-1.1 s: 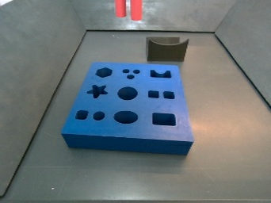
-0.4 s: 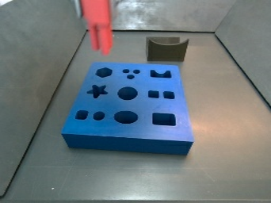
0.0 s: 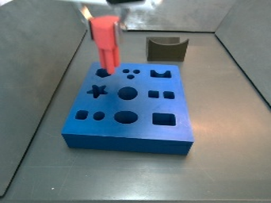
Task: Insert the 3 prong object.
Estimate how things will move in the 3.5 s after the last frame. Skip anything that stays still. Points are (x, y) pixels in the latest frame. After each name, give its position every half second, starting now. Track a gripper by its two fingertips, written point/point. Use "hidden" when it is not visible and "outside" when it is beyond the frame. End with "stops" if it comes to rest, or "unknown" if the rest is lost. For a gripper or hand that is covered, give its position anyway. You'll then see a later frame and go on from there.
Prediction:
red three-prong peg: (106, 42) (119, 51) (121, 51) (130, 51) (133, 52) (129, 54) (129, 62) (127, 67)
gripper: (115, 43)/(99, 41) (126, 51)/(111, 47) (127, 52)/(114, 48) (137, 51)/(124, 47) (138, 51)/(125, 47) (135, 51)/(122, 47) (135, 63)/(123, 59) (133, 69)/(121, 65)

